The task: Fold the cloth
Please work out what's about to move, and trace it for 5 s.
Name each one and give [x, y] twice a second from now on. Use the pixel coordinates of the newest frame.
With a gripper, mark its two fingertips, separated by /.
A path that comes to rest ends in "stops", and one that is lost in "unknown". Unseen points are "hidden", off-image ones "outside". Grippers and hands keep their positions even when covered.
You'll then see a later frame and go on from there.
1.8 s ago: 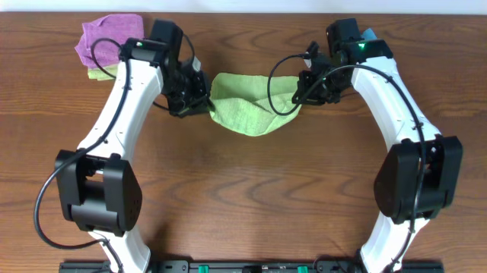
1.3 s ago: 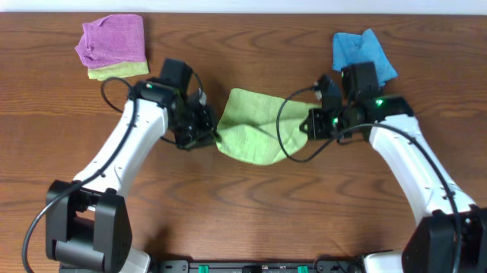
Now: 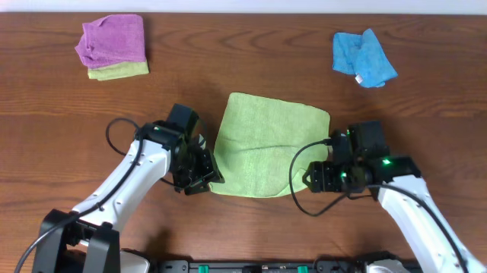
green cloth: [269, 146] [269, 146] [269, 147] [269, 150] [273, 155] stops
robot's left gripper: [211, 187]/[224, 180] [213, 185]/[227, 178] [206, 179]/[219, 170] [206, 178]/[219, 169] [208, 171]/[220, 162] [205, 178]/[220, 168] [199, 195]/[211, 183] [196, 190]/[216, 170] [207, 184]/[226, 163] [218, 184]/[236, 164] [220, 180]/[229, 171]
robot's right gripper: [303, 178]/[328, 179] [300, 172]/[322, 172] [301, 173]/[317, 173] [305, 183]/[305, 183] [310, 200]/[319, 200] [308, 194]/[326, 196] [311, 213]/[335, 218] [302, 203]/[318, 218] [307, 199]/[322, 216] [311, 192]/[325, 209] [302, 182]/[314, 198]

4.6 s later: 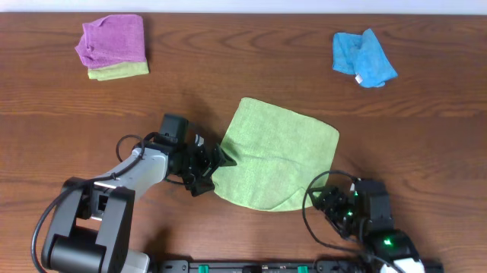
green cloth: [273, 155] [275, 155] [277, 155] [278, 154] [280, 153] [283, 152] [286, 146] [286, 137] [288, 131] stops
robot's left gripper: [218, 183]/[235, 164] [222, 179]/[228, 173] [231, 172]/[231, 172] [232, 171]/[232, 170] [228, 184]/[228, 183] [231, 172]/[232, 172] [236, 151]/[236, 151] [234, 133]/[234, 132] [243, 110]/[244, 109] [247, 98]/[247, 98] [245, 96]/[245, 96]
robot's right gripper: [310, 191]/[323, 207] [301, 182]/[312, 197] [299, 195]/[303, 202] [304, 192]/[304, 192] [315, 192]/[315, 192] [324, 184]/[324, 184] [330, 177]/[330, 177] [331, 161]/[331, 161] [336, 153]/[336, 153] [339, 141]/[339, 141] [338, 135]/[338, 135]

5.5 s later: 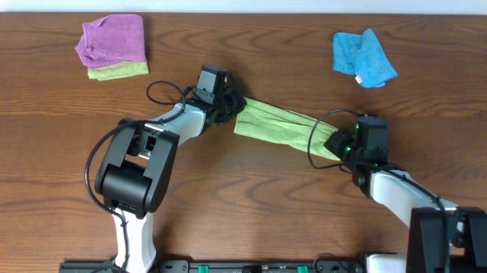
green cloth: [287, 127] [277, 123] [269, 119] [269, 119] [269, 119] [269, 119] [269, 119] [268, 118] [263, 115] [252, 111] [243, 110]
robot's left gripper: [244, 100]/[244, 100] [219, 91]/[232, 83] [213, 85]/[238, 72] [234, 81]/[235, 80] [238, 101]/[239, 101] [238, 108]/[239, 108] [238, 108]/[239, 108] [238, 109]/[238, 109] [238, 111]/[238, 110] [238, 111]/[238, 110] [230, 111]/[231, 111]
robot's right gripper: [335, 136]/[335, 136] [344, 132]/[357, 143] [341, 132]/[355, 144] [326, 128]/[340, 142] [324, 128]/[336, 144] [321, 129]/[333, 145] [313, 124]/[322, 138] [313, 126]/[313, 126] [299, 106]/[299, 106] [276, 93]/[276, 93] [256, 93]/[256, 93]

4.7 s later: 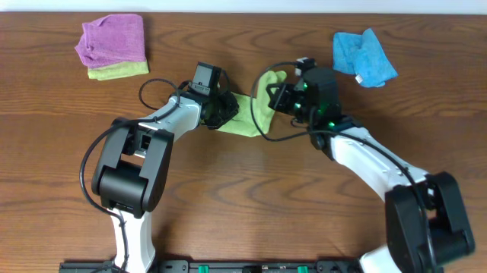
green cloth: [248, 110] [239, 111] [237, 111] [236, 112] [234, 113] stops
robot's left gripper: [238, 111]/[239, 110] [217, 104]/[218, 103] [207, 95]/[207, 95] [184, 89]/[185, 88] [171, 85]/[171, 84] [168, 85]/[168, 84] [162, 84]/[162, 84] [145, 86]/[155, 74] [128, 96]/[151, 75] [131, 121]/[155, 98] [152, 137]/[175, 116]
robot's right gripper: [266, 87]/[266, 87] [252, 95]/[252, 95] [247, 98]/[247, 98] [232, 95]/[232, 95] [218, 106]/[224, 106] [199, 112]/[226, 110] [184, 126]/[210, 122] [218, 121]/[244, 117] [294, 147]/[328, 135] [318, 198]/[354, 188] [346, 184]/[388, 186]

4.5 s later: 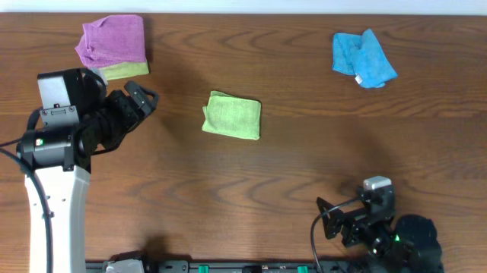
green cloth: [232, 116] [232, 116] [232, 116] [232, 116] [232, 116] [232, 116] [237, 113] [236, 107] [223, 70] [184, 31] [141, 20]
robot's left gripper: [131, 121]/[155, 98] [152, 137]/[175, 116] [190, 144]/[203, 123] [205, 141]/[215, 118] [210, 138]/[219, 114] [214, 133]/[224, 109] [218, 123]/[221, 116] [223, 118]/[224, 118] [220, 66]/[220, 65] [171, 8]/[171, 8] [118, 9]/[119, 8]
robot's right gripper: [318, 198]/[354, 188] [346, 184]/[388, 186] stops

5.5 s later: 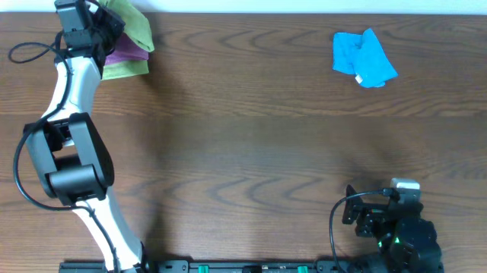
green cloth: [127, 23] [116, 28] [113, 36] stops
robot's left gripper: [116, 17]/[116, 17] [97, 30]/[97, 30] [87, 47]/[91, 40] [63, 66]/[78, 39] [40, 59]/[57, 31] [58, 43]/[89, 21] [133, 95]/[169, 91] [157, 146]/[191, 154] [133, 184]/[169, 187] [124, 196]/[161, 196] [124, 196]/[161, 196]

